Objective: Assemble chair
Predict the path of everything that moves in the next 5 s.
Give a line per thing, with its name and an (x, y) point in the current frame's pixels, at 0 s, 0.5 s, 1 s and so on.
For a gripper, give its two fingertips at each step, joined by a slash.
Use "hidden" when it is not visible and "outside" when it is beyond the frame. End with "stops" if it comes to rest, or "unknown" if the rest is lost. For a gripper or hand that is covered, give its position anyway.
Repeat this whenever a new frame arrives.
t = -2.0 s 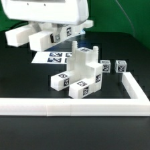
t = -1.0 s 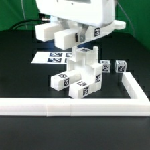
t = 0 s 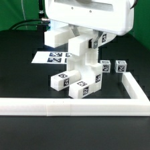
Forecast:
white chair back: (88, 37) (92, 38) (93, 39) (92, 39) (92, 39) (93, 40) (92, 43) (91, 49) (90, 52) stops
white chair seat: (80, 73) (80, 73) (80, 73) (80, 73) (80, 73) (81, 73) (81, 73) (79, 73) (78, 72) (79, 68) (79, 67)
gripper: (80, 44)/(90, 47) (84, 46)/(95, 48) (85, 46)/(95, 49) (84, 46)/(94, 48) (84, 46)/(94, 48) (86, 48)/(96, 51) (85, 50)/(95, 53) (83, 58)/(93, 61) (80, 60)/(94, 64) (73, 59)/(97, 65) (72, 61)/(96, 67)

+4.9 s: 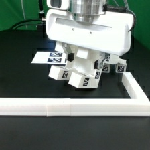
white chair back: (90, 53) (90, 53) (88, 52) (87, 53) stops
white chair seat: (79, 67) (79, 67) (77, 70) (77, 71) stops
gripper: (72, 61)/(96, 67) (76, 60)/(100, 66) (70, 68)/(94, 74) (64, 72)/(89, 78) (64, 57)/(89, 62) (70, 48)/(97, 52) (61, 48)/(90, 47) (61, 48)/(86, 46) (54, 41)/(72, 37) (48, 41)/(67, 35) (50, 41)/(68, 35)

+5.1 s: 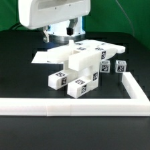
white chair back: (86, 53) (86, 53) (91, 55) (96, 58) (99, 60) (107, 61) (113, 63) stops
white chair seat: (77, 72) (77, 72) (80, 75) (84, 77) (86, 79) (94, 81) (100, 82) stops
gripper: (50, 41)/(68, 35) (54, 49)/(71, 43) (63, 50)/(80, 44) (67, 52)/(85, 46) (69, 53)/(87, 48) (80, 53)/(100, 49) (83, 55)/(103, 50) (78, 54)/(98, 49) (100, 54)/(121, 51) (96, 54)/(117, 51) (105, 56)/(126, 54)

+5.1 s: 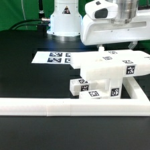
white cube nut with tags: hidden hidden hidden hidden hidden hidden hidden hidden hidden (115, 41) (115, 35)
gripper: (104, 56)/(126, 54) (107, 57)/(129, 56) (112, 58)/(132, 57) (116, 61)/(135, 60) (115, 63)/(134, 62) (113, 65)/(133, 63) (114, 66)/(130, 65) (118, 66)/(127, 66) (116, 57)/(125, 57) (108, 41)/(118, 40) (107, 36)/(117, 35)

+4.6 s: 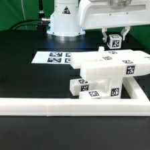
white cube nut with tags: (115, 41) (115, 33) (116, 29) (119, 32) (122, 37) (122, 41) (120, 46) (119, 49) (117, 50) (115, 51) (114, 53)
gripper: (108, 42)/(118, 41) (109, 32)/(119, 30) (108, 29)/(119, 28) (113, 35)/(125, 33) (110, 39)/(121, 37) (113, 42)/(124, 39) (112, 50)/(121, 47) (109, 51)/(119, 48) (108, 51)/(118, 48) (108, 51)/(118, 49) (107, 54)/(117, 51)

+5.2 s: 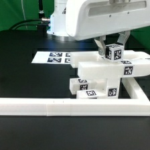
white cube nut with tags: (114, 53) (114, 53) (114, 53) (114, 53) (111, 53) stops
gripper: (106, 54)/(116, 51) (106, 54)/(116, 51) (106, 53)/(117, 52) (106, 53)/(119, 52) (106, 52)/(119, 53) (107, 52)/(122, 54) (101, 52)/(130, 53) (99, 54)/(129, 52) (98, 56)/(124, 51) (98, 58)/(119, 51) (104, 56)/(114, 53)

